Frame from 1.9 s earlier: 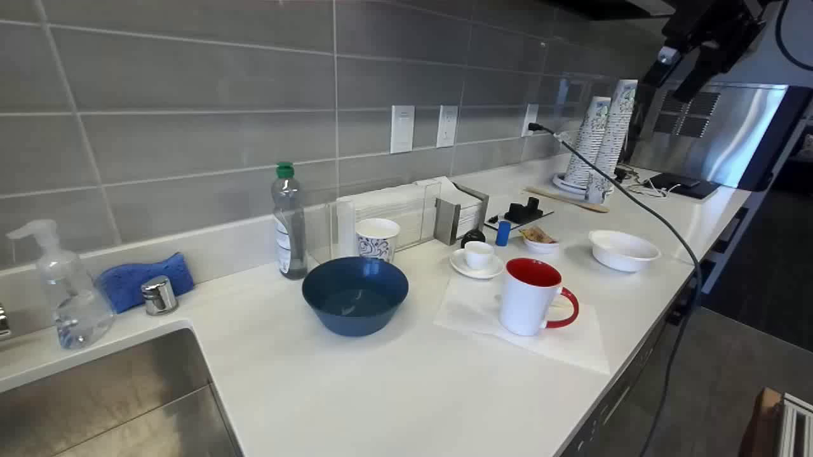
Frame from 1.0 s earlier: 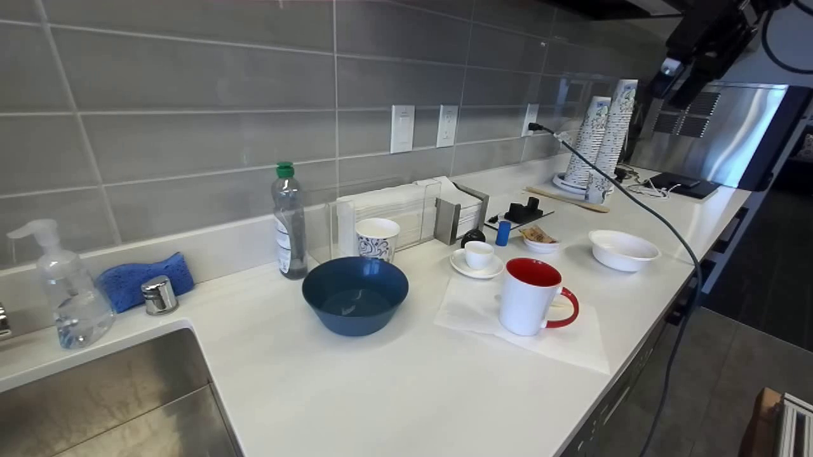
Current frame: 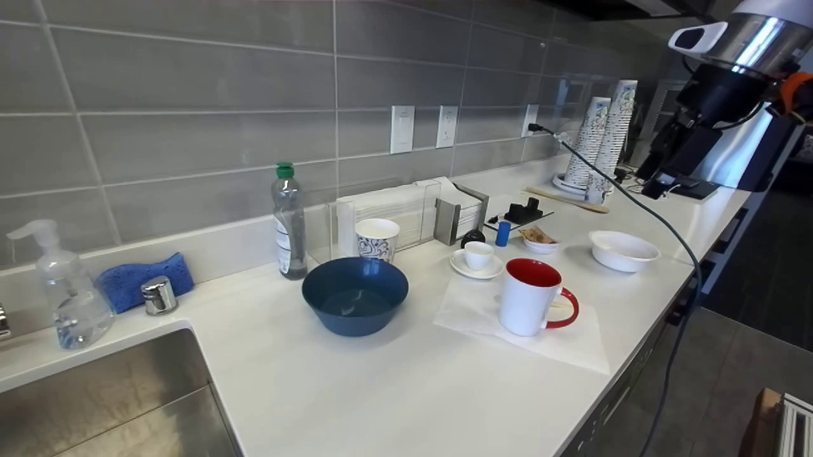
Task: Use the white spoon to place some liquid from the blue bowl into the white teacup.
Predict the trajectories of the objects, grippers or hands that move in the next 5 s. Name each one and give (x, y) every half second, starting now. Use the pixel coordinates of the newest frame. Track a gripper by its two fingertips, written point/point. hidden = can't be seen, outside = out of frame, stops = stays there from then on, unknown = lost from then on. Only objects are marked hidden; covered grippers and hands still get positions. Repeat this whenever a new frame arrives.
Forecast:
gripper: (641, 177)/(647, 194) (630, 188)/(642, 206) (610, 210)/(626, 231) (587, 229)/(598, 252) (574, 250)/(585, 273) (571, 252)/(584, 277) (567, 264)/(581, 289) (556, 274)/(568, 299) (550, 285)/(563, 310) (550, 290)/(559, 308) (551, 293)/(556, 304)

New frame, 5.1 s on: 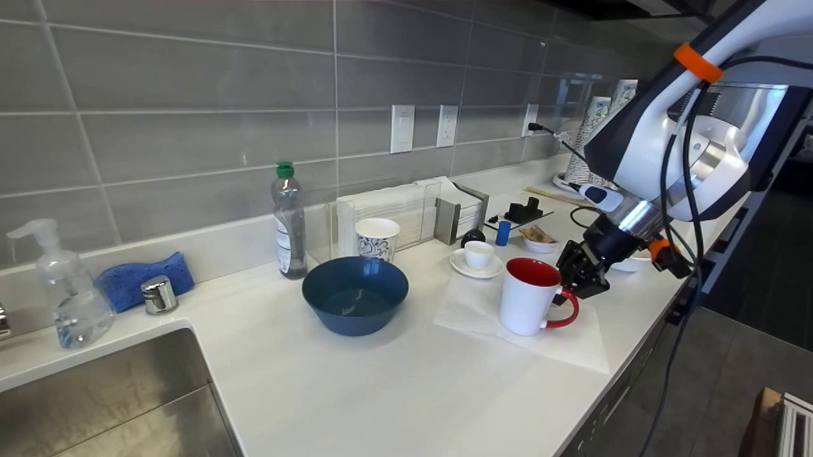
white spoon: (535, 297) (535, 297) (535, 297) (537, 293) (542, 286) (546, 279) (547, 260) (530, 216) (498, 206) (473, 211) (450, 217)
gripper: (551, 293)/(556, 303) (549, 292)/(552, 301) (545, 298)/(548, 305) (542, 298)/(547, 309) (540, 301)/(542, 305) (549, 294)/(550, 298) (559, 268)/(560, 271) (543, 215)/(545, 218) (506, 201)/(509, 204) (499, 206)/(503, 210) (465, 213)/(469, 217)

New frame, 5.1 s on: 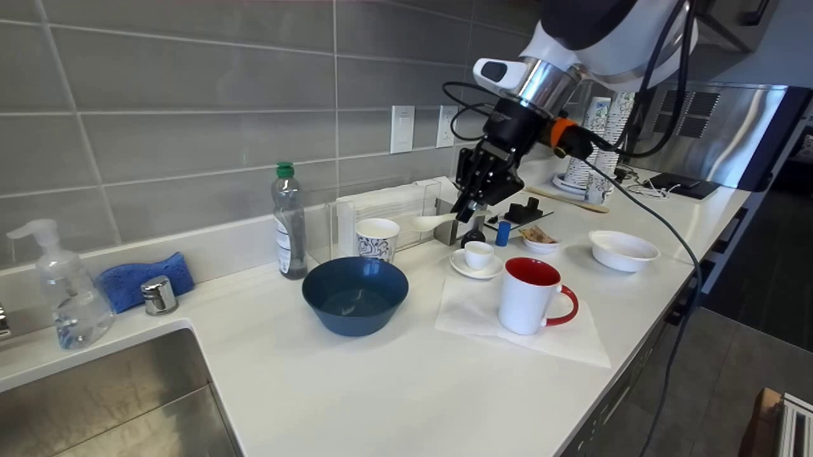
white spoon: (447, 218) (421, 245) (412, 253) (403, 259) (397, 265) (391, 269) (386, 276) (382, 279) (379, 281) (376, 284) (368, 288)
gripper: (458, 216)/(462, 220) (430, 241)/(434, 245) (422, 245)/(425, 248) (411, 248)/(415, 252) (407, 254)/(410, 258) (400, 257)/(404, 261) (392, 263)/(396, 267) (388, 269)/(392, 273) (386, 270)/(390, 274) (385, 273)/(389, 277) (375, 276)/(379, 281)

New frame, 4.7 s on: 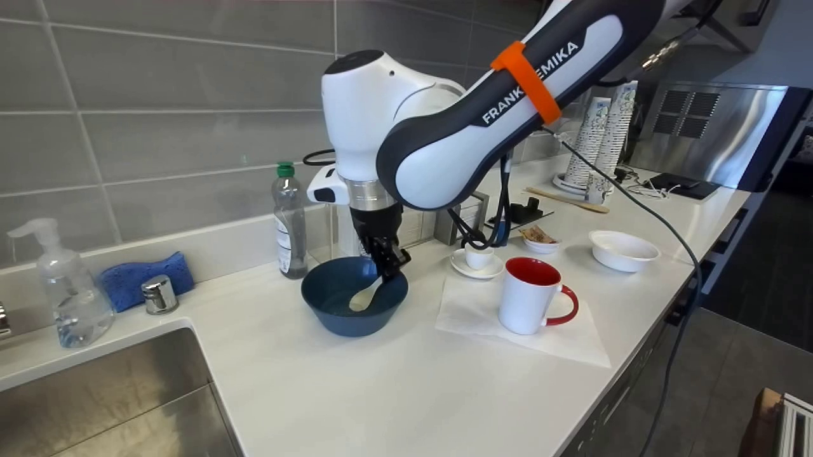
white spoon: (375, 286) (364, 289) (359, 292) (354, 294) (351, 295) (352, 292) (352, 290) (349, 291) (348, 281) (350, 268) (357, 255)
gripper: (383, 274)/(387, 278) (372, 278)/(376, 282) (368, 282)/(371, 286) (360, 287)/(363, 291) (360, 289)/(363, 293) (361, 286)/(364, 290) (362, 283)/(365, 287) (359, 285)/(363, 288) (359, 276)/(362, 280) (359, 262)/(362, 266) (368, 252)/(371, 255)

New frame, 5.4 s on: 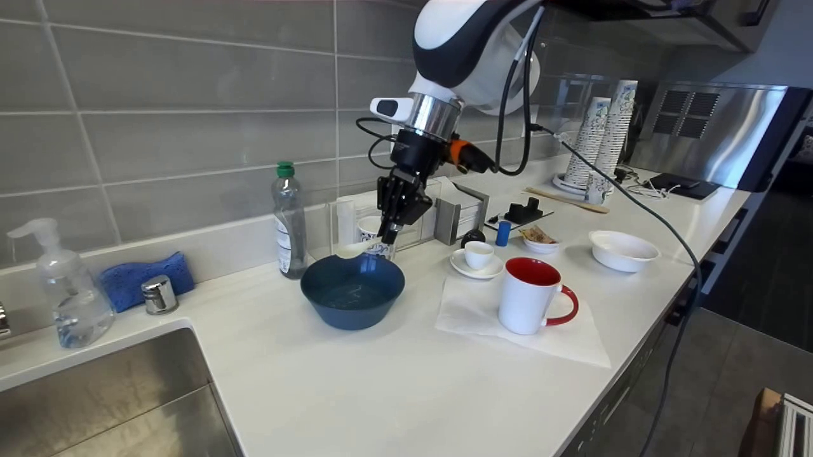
white spoon: (372, 244) (416, 233) (463, 226) (495, 228) (511, 234) (513, 231) (515, 233) (518, 236) (520, 239) (516, 239) (511, 237)
gripper: (385, 240)/(388, 243) (423, 233)/(427, 235) (474, 224)/(478, 226) (507, 229)/(509, 232) (523, 233)/(525, 236) (525, 232)/(526, 235) (527, 235)/(528, 238) (529, 238)/(529, 240) (528, 239)/(529, 242) (524, 238)/(524, 241) (518, 236)/(518, 239)

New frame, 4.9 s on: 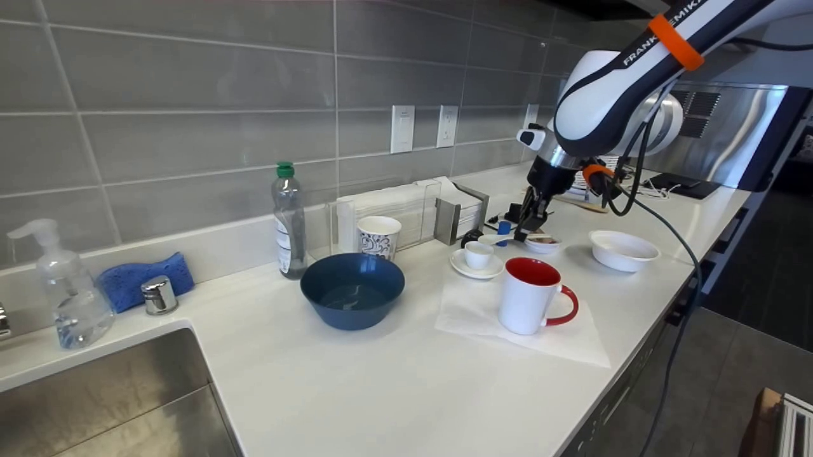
white spoon: (512, 237) (507, 236) (506, 236) (504, 235) (502, 233) (501, 230) stops
gripper: (518, 237)/(519, 240) (513, 235)/(513, 238) (513, 234)/(513, 237) (513, 232)/(514, 235) (511, 230)/(512, 234) (510, 225)/(512, 229) (509, 222)/(511, 227) (509, 217)/(511, 221) stops

